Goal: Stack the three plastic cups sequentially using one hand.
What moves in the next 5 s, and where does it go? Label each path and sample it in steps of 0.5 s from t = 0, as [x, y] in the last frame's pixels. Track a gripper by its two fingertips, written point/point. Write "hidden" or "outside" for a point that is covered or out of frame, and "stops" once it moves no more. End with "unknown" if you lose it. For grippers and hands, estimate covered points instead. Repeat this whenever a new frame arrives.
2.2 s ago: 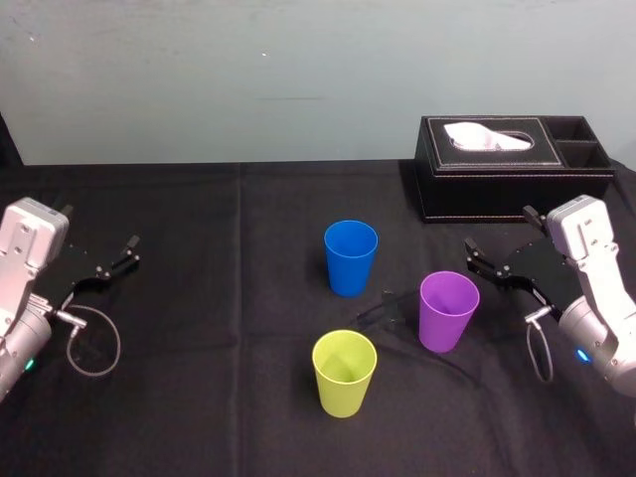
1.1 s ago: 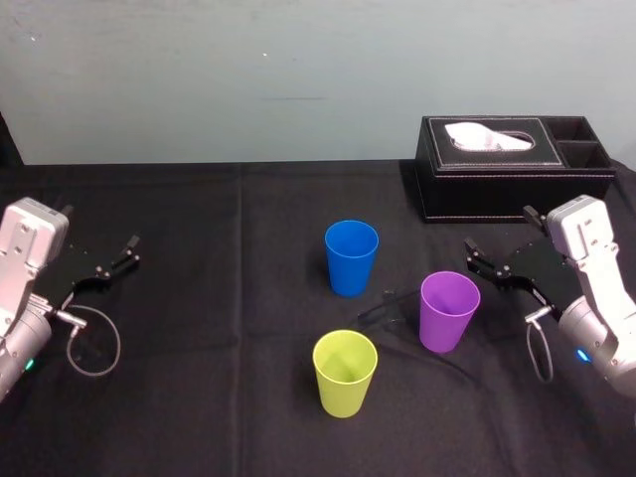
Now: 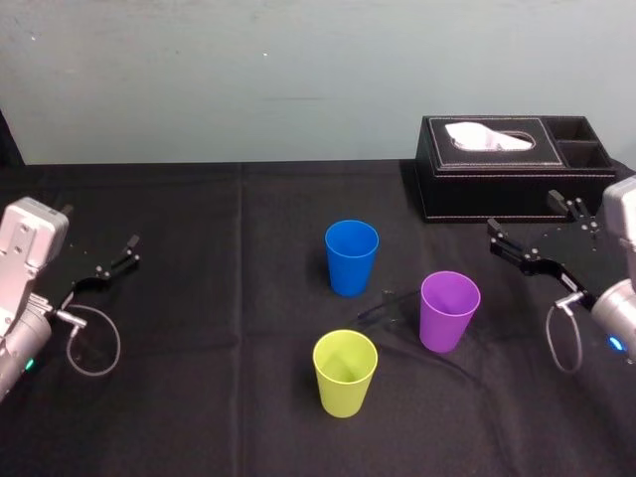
robot's right gripper: [489, 217]/[545, 192] [495, 239]/[550, 207] [486, 281]/[539, 243] [477, 311]/[528, 270] [464, 333]/[513, 292] [455, 341]/[502, 302] [447, 344]/[493, 306] [444, 335]/[489, 300] [434, 334]/[478, 299] [431, 332]/[475, 297] [430, 327]/[474, 293]

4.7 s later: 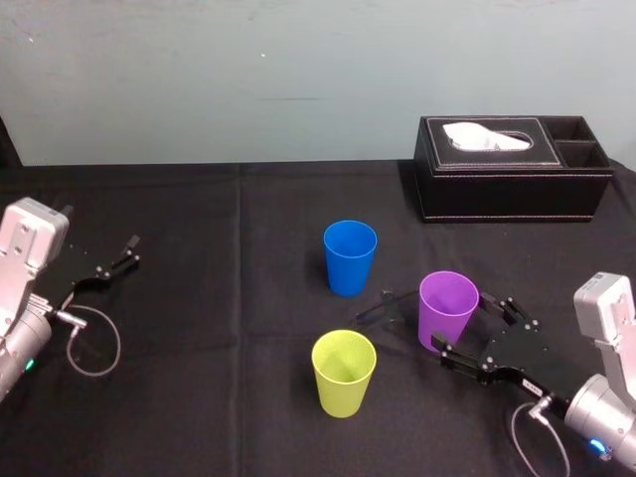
purple plastic cup: [446, 311] [446, 311] [446, 311] [446, 311] [446, 309] [446, 309] [449, 303] [427, 269] [405, 234] [382, 211] [364, 206]
robot's right gripper: [430, 330]/[475, 296] [429, 323]/[473, 289] [422, 314]/[466, 281] [415, 313]/[459, 281] [420, 308]/[454, 283] [422, 307]/[454, 284] [424, 302]/[456, 278] [424, 268]/[458, 244] [392, 223]/[428, 198] [351, 209]/[386, 183] [336, 205]/[370, 179]

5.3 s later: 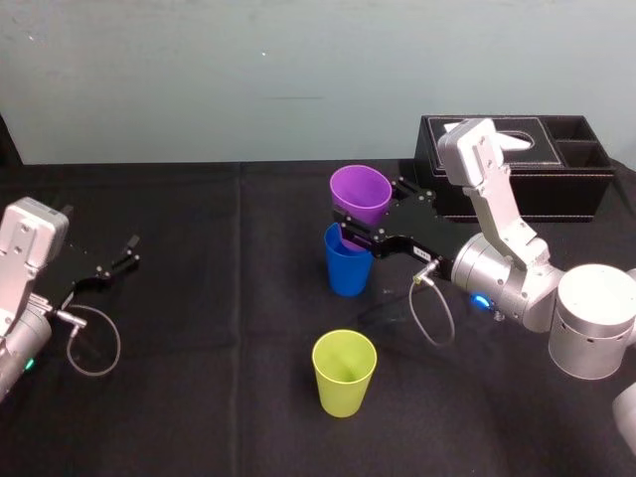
purple plastic cup: [360, 206] [356, 207] [353, 209] [352, 213] [351, 221] [351, 226] [351, 237] [351, 250] stops
robot's right gripper: [333, 205]/[367, 179] [329, 205]/[363, 180] [327, 208]/[361, 183] [326, 211]/[360, 187] [325, 221]/[358, 196] [325, 222]/[358, 198] [320, 226]/[365, 194] [322, 223]/[367, 190] [358, 249]/[401, 212] [375, 304]/[411, 257] [368, 350]/[399, 295]

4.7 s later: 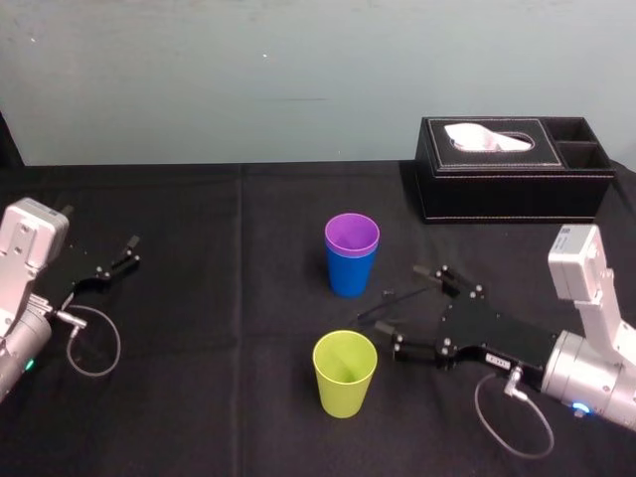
lime green plastic cup: [344, 372] [344, 372] [344, 372] [344, 372] [344, 372] [344, 372] [344, 372] [343, 372] [341, 373] [341, 374] [352, 346]
robot's right gripper: [372, 324]/[406, 273] [364, 367]/[393, 310] [362, 386]/[389, 327] [357, 396]/[384, 337] [350, 400]/[376, 343] [339, 405]/[364, 347] [330, 398]/[357, 342] [325, 396]/[352, 341] [327, 388]/[348, 347] [328, 388]/[348, 347] [336, 363]/[358, 324]

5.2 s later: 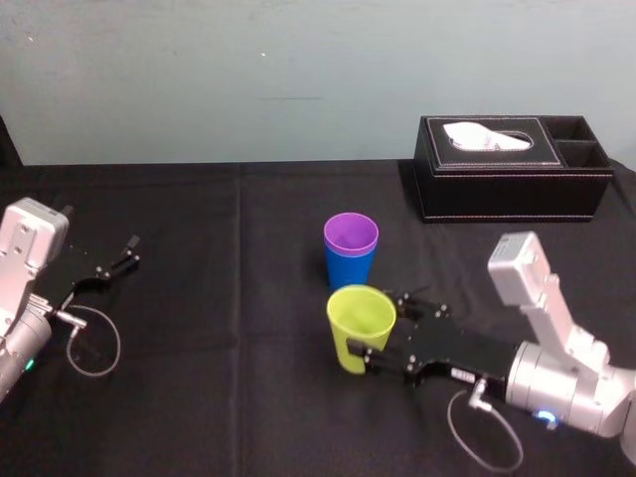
lime green plastic cup: [360, 327] [375, 248] [373, 209] [366, 199] [361, 196] [357, 201] [356, 203] [354, 209] [351, 217] [351, 225] [351, 243]
robot's right gripper: [346, 334]/[371, 298] [360, 247]/[390, 216] [355, 212]/[387, 183] [348, 203]/[380, 176] [343, 201]/[375, 174] [340, 205]/[371, 179] [338, 206]/[369, 180] [336, 214]/[367, 188] [334, 219]/[364, 194] [332, 221]/[368, 191] [330, 223]/[371, 189]

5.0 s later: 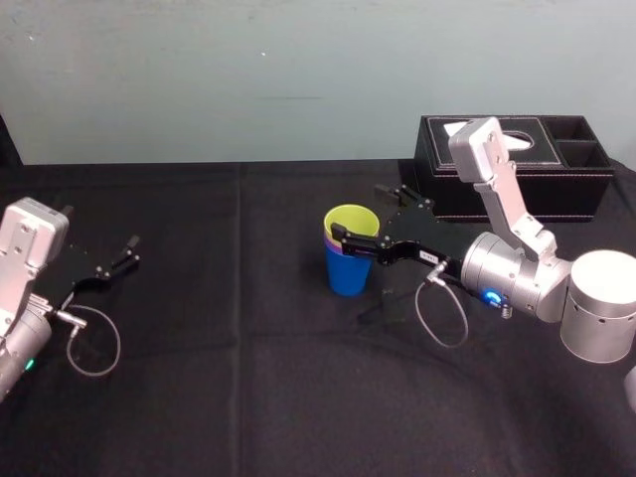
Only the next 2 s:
robot's right gripper: [330, 223]/[371, 189] [348, 213]/[391, 180] [394, 215]/[440, 184] [427, 223]/[472, 196] [429, 229]/[475, 202]

